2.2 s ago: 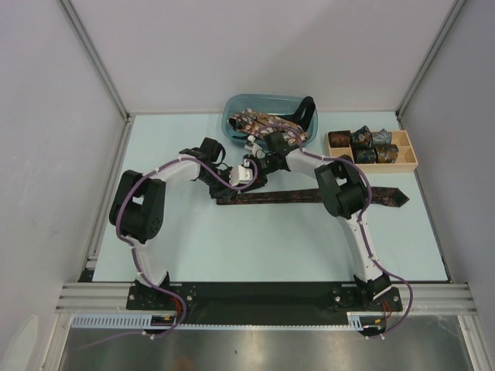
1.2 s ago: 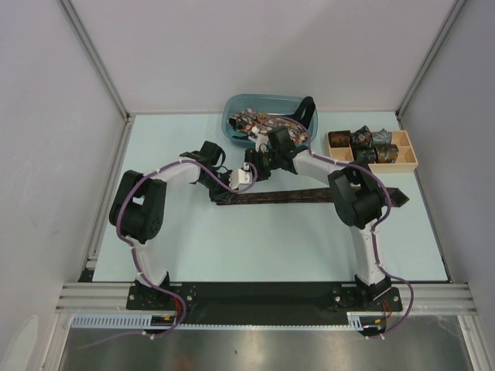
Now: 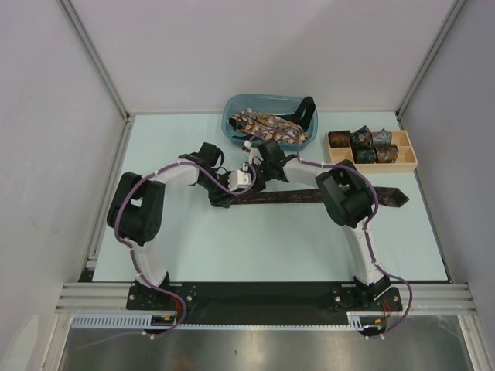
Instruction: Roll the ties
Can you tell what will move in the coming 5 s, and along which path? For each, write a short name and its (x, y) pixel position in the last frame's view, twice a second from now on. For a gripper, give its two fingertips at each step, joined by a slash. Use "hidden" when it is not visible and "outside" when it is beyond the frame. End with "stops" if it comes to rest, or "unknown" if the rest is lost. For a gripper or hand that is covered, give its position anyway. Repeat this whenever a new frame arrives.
robot's left gripper: (229, 196)/(229, 207) (222, 192)/(223, 207) (223, 193)/(224, 208) (220, 198)/(220, 203) (235, 190)/(235, 196) (238, 196)/(238, 201) (238, 196)/(238, 201) (238, 196)/(238, 202) (233, 192)/(233, 205) (232, 192)/(233, 207) (236, 193)/(238, 204)
robot's right gripper: (238, 196)/(238, 196) (241, 198)/(241, 198) (242, 198)/(242, 198) (240, 198)/(240, 198) (239, 199)/(239, 199) (241, 198)/(242, 198) (245, 191)/(248, 192) (239, 193)/(243, 194) (245, 196)/(245, 196) stops

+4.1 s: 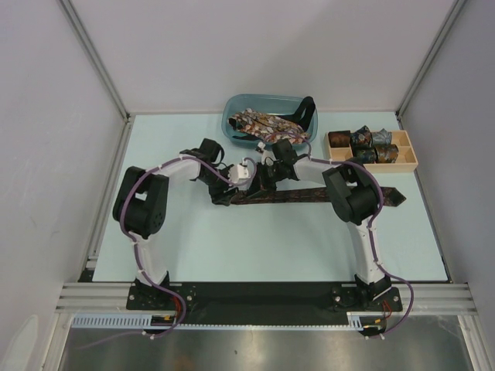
robot's left gripper: (228, 191)/(230, 205) (235, 192)/(237, 209) (234, 194)/(236, 201) (229, 193)/(230, 204) (243, 189)/(244, 200) (245, 195)/(246, 202) (237, 192)/(238, 206) (236, 191)/(237, 210) (236, 191)/(237, 202) (237, 191)/(238, 199) (245, 194)/(245, 201)

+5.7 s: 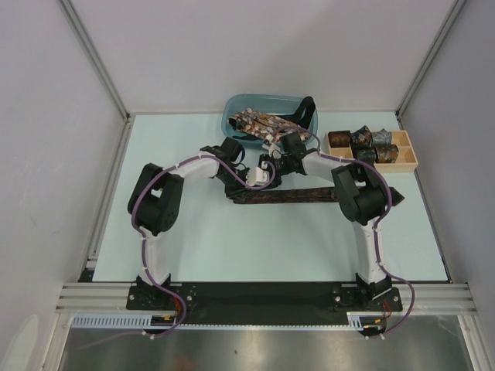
robot's left gripper: (244, 196)/(244, 202) (243, 197)/(243, 202) (243, 196)/(243, 202) (243, 196)/(243, 203) (235, 189)/(236, 205) (239, 187)/(241, 206) (247, 188)/(248, 203) (246, 195)/(245, 200) stops
robot's right gripper: (249, 189)/(253, 190) (244, 193)/(247, 195) (243, 195)/(246, 196) (244, 196)/(244, 196) (249, 197)/(249, 197) (253, 197)/(253, 197) (255, 197)/(255, 197) (255, 193)/(257, 194) (263, 193)/(264, 193) (256, 191)/(261, 192) (247, 194)/(252, 195)

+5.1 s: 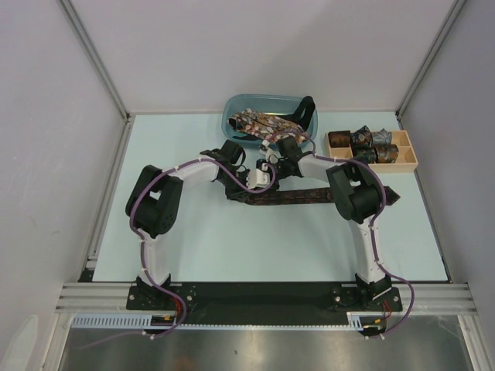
robot's left gripper: (243, 196)/(244, 201) (242, 193)/(242, 204) (235, 186)/(238, 203) (248, 185)/(251, 202) (249, 198)/(249, 203) (249, 198)/(249, 204) (249, 198)/(249, 204) (247, 192)/(247, 210) (250, 185)/(254, 205) (266, 191)/(266, 207) (261, 198)/(261, 204)
robot's right gripper: (247, 194)/(251, 195) (249, 196)/(249, 196) (258, 197)/(258, 197) (258, 197)/(258, 197) (258, 197)/(259, 198) (262, 192)/(267, 196) (257, 201)/(257, 201) (262, 197)/(262, 197) (271, 198)/(271, 198) (271, 198)/(271, 198) (272, 194)/(275, 196)

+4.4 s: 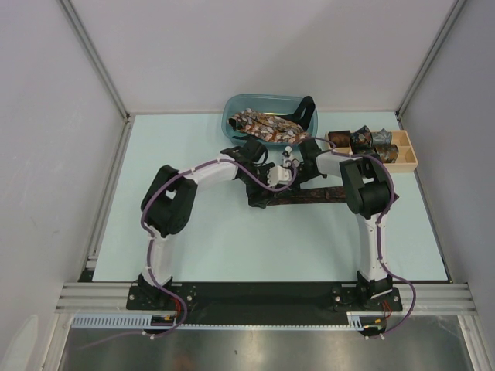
dark brown patterned tie: (327, 196) (324, 196) (322, 197) stops
robot's left gripper: (265, 188)/(266, 207) (263, 197)/(262, 204) (257, 200)/(256, 206) (255, 200)/(254, 206) (252, 197)/(251, 208) (250, 200)/(250, 206) (250, 200)/(250, 206) (249, 197)/(249, 211) (250, 185)/(253, 205) (257, 199)/(257, 207) (255, 200)/(255, 205)
robot's right gripper: (271, 198)/(271, 198) (271, 197)/(274, 199) (264, 191)/(269, 193) (260, 196)/(262, 197) (267, 198)/(267, 198) (268, 198)/(268, 198) (260, 192)/(264, 196) (261, 201)/(261, 201) (268, 202)/(268, 202) (267, 202)/(267, 202) (266, 193)/(270, 197)

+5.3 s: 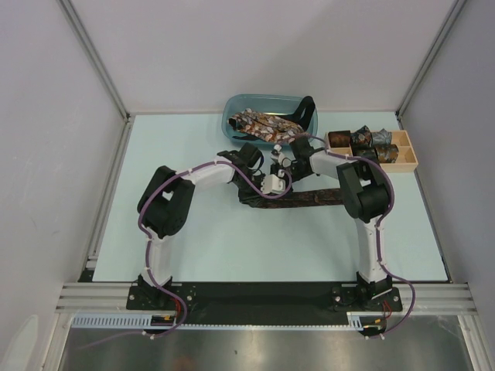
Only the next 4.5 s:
robot's left gripper: (255, 200)/(255, 206) (251, 188)/(254, 208) (264, 188)/(266, 208) (263, 197)/(264, 207) (261, 199)/(261, 204) (260, 200)/(260, 205) (259, 199)/(259, 206) (256, 189)/(259, 208) (268, 195)/(271, 209) (265, 199)/(266, 205)
robot's right gripper: (263, 199)/(264, 199) (273, 202)/(273, 202) (274, 202)/(274, 202) (273, 201)/(273, 201) (272, 191)/(276, 194) (269, 192)/(273, 195) (270, 198)/(270, 198) (279, 200)/(279, 200) (278, 200)/(278, 200) (268, 201)/(268, 201)

